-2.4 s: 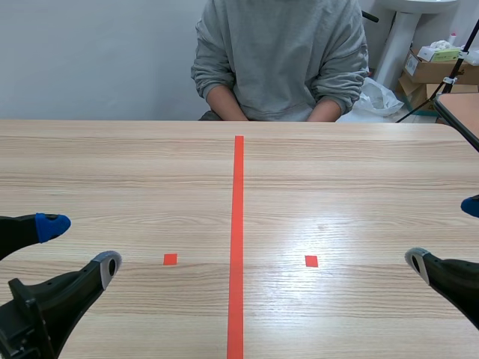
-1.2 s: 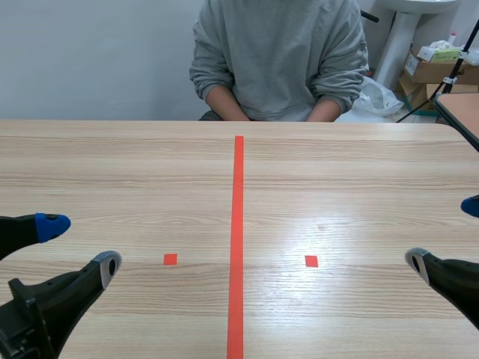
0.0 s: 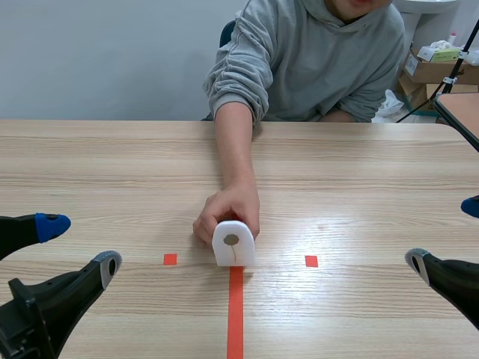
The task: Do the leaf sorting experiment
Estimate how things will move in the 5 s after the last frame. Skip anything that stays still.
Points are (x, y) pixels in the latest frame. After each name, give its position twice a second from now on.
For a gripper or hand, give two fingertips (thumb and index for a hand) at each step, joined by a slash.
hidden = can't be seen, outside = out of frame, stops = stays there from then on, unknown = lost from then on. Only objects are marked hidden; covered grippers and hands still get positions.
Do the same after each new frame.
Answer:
hand on the left: (253, 237)/(216, 244) (270, 172)/(222, 185) (267, 120)/(259, 125) outside outside outside outside outside outside outside outside
robot's left gripper: (66, 226)/(111, 253) (66, 226)/(111, 253) (66, 226)/(111, 253) (66, 226)/(111, 253) (66, 226)/(111, 253) (66, 226)/(111, 253) (68, 225)/(112, 254) (95, 178)/(127, 218) (154, 212)/(178, 252) (218, 226)/(243, 266) (228, 224)/(255, 262)

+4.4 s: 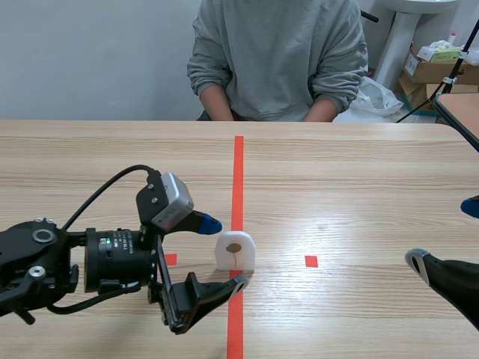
small white card with round leaf: (235, 251) (235, 251) (235, 251) (235, 252) (236, 253) (198, 231) (134, 194) (71, 157) (3, 199) (13, 206) (33, 209)
robot's left gripper: (218, 230)/(241, 273) (221, 224)/(246, 262) (230, 227)/(257, 264) (234, 232)/(252, 257) (242, 243)/(243, 244) (244, 238)/(245, 239) (190, 169)/(191, 169) (74, 143)/(74, 143) outside outside (30, 195)/(30, 195)

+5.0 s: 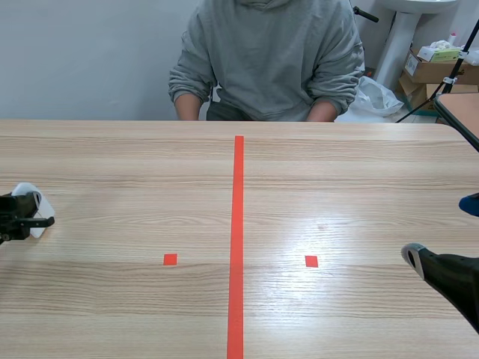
tall white card with grass stalk: hidden hidden hidden hidden hidden hidden hidden (256, 68) (236, 206) (231, 240) (231, 240)
hand on the left: outside outside outside outside outside outside outside (260, 86)/(260, 104) (251, 222)/(226, 229) (250, 261)/(218, 260) (251, 139)/(240, 149)
robot's left gripper: (30, 195)/(30, 195) (30, 203)/(42, 202) (9, 204)/(66, 202) (20, 137)/(82, 158) (85, 143)/(139, 191) (78, 220)/(123, 277) (72, 220)/(120, 271) stops

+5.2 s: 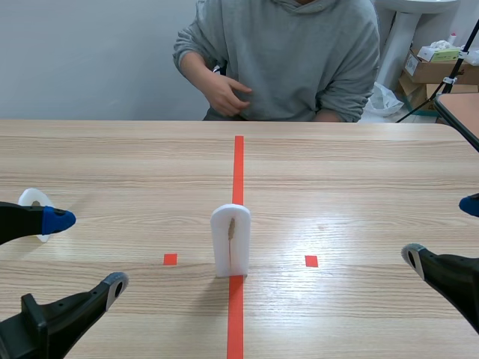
robot's left gripper: (71, 222)/(120, 272) (71, 222)/(120, 272) (71, 222)/(120, 272) (70, 210)/(116, 264) (71, 176)/(105, 228) (132, 226)/(151, 283) (188, 245)/(212, 298) (215, 237)/(248, 286) (225, 238)/(257, 283) (236, 253)/(242, 262) (239, 257)/(239, 258)

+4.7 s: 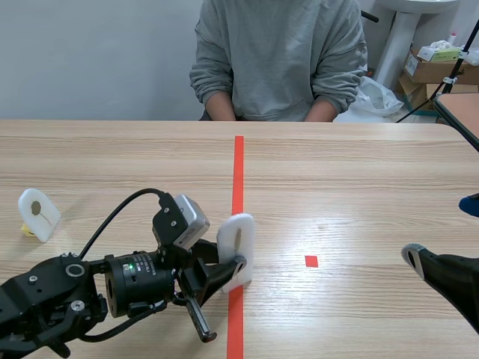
tall white card with grass stalk: (236, 252) (221, 221) (207, 189) (140, 169) (73, 183) (44, 213) (32, 217) (20, 221) (13, 224) stops
robot's left gripper: (239, 257)/(239, 258) (239, 257)/(239, 257) (226, 200)/(226, 201) (156, 170)/(157, 170) (84, 176)/(84, 176) (21, 214)/(21, 214) (6, 220)/(7, 220) outside/(21, 222) outside/(40, 221) outside/(37, 156) (66, 151)/(113, 194)

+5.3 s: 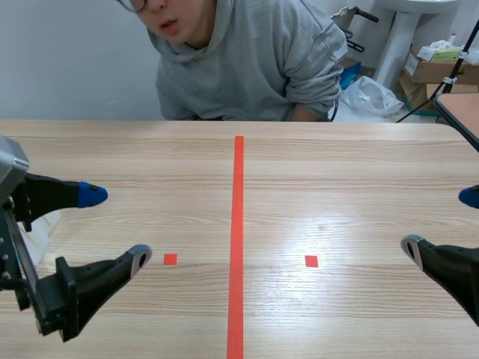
white card with fern leaf: hidden hidden (248, 118) (269, 104) (256, 158) (243, 213) (235, 245) stops
hand on the left: outside outside (246, 113)/(234, 121) (265, 99)/(258, 107) (257, 113)/(241, 121) (249, 127)/(224, 135) (245, 135)/(214, 143) outside outside outside outside
hand on the right: outside outside (250, 101)/(246, 125) (287, 85)/(268, 118) outside outside outside outside outside outside outside
robot's left gripper: (103, 197)/(144, 244) (97, 212)/(139, 260) (99, 208)/(141, 255) (104, 239)/(148, 288) stops
robot's right gripper: (413, 234)/(469, 195) (413, 234)/(469, 195) (413, 234)/(469, 195) (413, 234)/(469, 195) (413, 234)/(469, 195) (413, 234)/(469, 195) (413, 234)/(469, 195) (413, 234)/(469, 195) (413, 234)/(469, 195) (413, 235)/(469, 196) (403, 230)/(445, 180)

